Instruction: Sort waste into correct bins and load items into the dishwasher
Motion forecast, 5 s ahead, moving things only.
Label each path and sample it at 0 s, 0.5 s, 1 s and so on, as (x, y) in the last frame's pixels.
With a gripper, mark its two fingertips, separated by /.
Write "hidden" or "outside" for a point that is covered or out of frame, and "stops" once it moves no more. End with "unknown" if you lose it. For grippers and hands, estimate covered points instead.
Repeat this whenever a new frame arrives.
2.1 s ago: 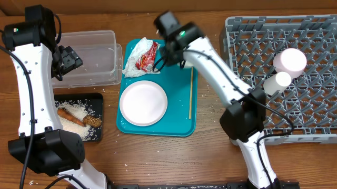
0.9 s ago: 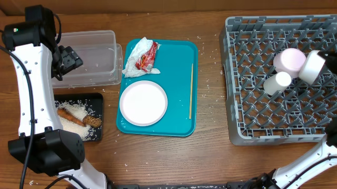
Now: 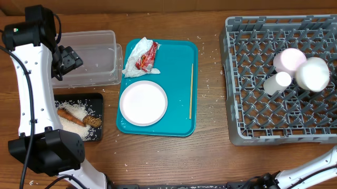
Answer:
white bowl: (313, 75) (312, 75) (313, 75) (312, 76) (312, 76) (312, 77) (315, 77) (318, 74) (307, 81) (313, 86) (313, 93)
robot's right gripper: (336, 70)/(332, 75) outside (299, 47)/(310, 57) (294, 55)/(311, 67) (296, 60)/(310, 69) (302, 66)/(302, 66) (315, 64)/(315, 64) (326, 59)/(326, 59) (315, 70)/(315, 70) (329, 81)/(328, 85) outside

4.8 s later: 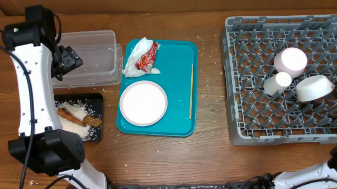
white bowl: (314, 88) (313, 99) stops
pink plate: (143, 103) (143, 103) (143, 103) (143, 103) (143, 103) (143, 103) (144, 103) (149, 101) (197, 57) (235, 29) (247, 31)
robot's right gripper: outside/(335, 89) outside (325, 67)/(335, 84) (255, 41)/(271, 53) (169, 69)/(191, 72) (157, 100)/(173, 100) (163, 102)/(174, 103) (171, 106)/(171, 106) (216, 63)/(216, 63) (298, 27)/(298, 27) (295, 35)/(295, 35)

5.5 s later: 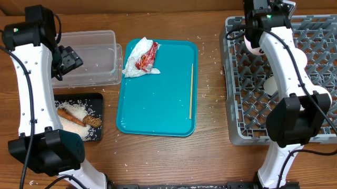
pink plate: (260, 33) (259, 43) stops
wooden chopstick: (191, 91) (191, 91) (191, 91) (191, 91) (191, 91) (191, 91) (191, 91) (195, 80) (202, 61) (236, 40) (245, 59)
robot's right gripper: (283, 37)/(283, 37) (272, 40)/(276, 41) (225, 34)/(255, 42) (190, 69)/(204, 72) (178, 92)/(189, 92) (182, 89)/(191, 90) (183, 90)/(193, 90) (185, 93)/(187, 93) (197, 65)/(197, 65) (256, 27)/(256, 27) (242, 33)/(250, 34)

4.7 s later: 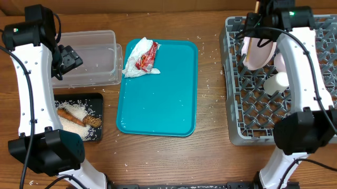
wooden chopstick: (252, 32) (240, 78) stops
robot's left gripper: (48, 84)/(74, 67) (48, 84)/(74, 67) (48, 84)/(75, 67) (48, 84)/(75, 67) (48, 84)/(75, 67) (48, 84)/(75, 67) (50, 75)/(75, 58) (95, 71)/(116, 53) (143, 46)/(172, 47) (144, 51)/(170, 54) (137, 54)/(159, 56)
robot's right gripper: (252, 29)/(252, 29) (241, 36)/(250, 37) (199, 40)/(220, 41) (165, 48)/(190, 51) (237, 19)/(264, 33) (326, 41)/outside stops

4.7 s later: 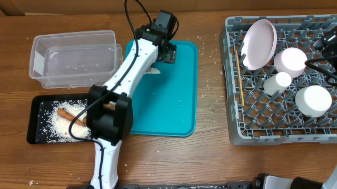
red wrapper: hidden (147, 58) (147, 58) (149, 54) hidden (85, 53) (86, 53) (88, 53) stops
robot's left gripper: (143, 53)/(167, 56) (135, 54)/(156, 55) (141, 59)/(156, 60) (149, 49)/(153, 49) (135, 22)/(136, 22) (64, 36)/(75, 31) (94, 44)/(111, 36) (140, 64)/(157, 65) (139, 72)/(152, 74) (149, 69)/(149, 69) (111, 19)/(111, 19)

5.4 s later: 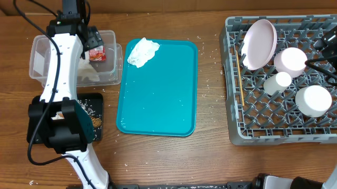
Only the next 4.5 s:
crumpled white napkin: (143, 53) (143, 53) (144, 54) (146, 57) hidden hidden hidden (68, 67) stops
robot's left gripper: (69, 51)/(93, 41) (118, 42)/(142, 40) (138, 46)/(160, 50) (142, 58)/(144, 58) (151, 41)/(151, 41) (96, 12)/(96, 12) (63, 53)/(80, 45) (82, 68)/(105, 56) (85, 85)/(113, 72) (89, 134)/(115, 118)

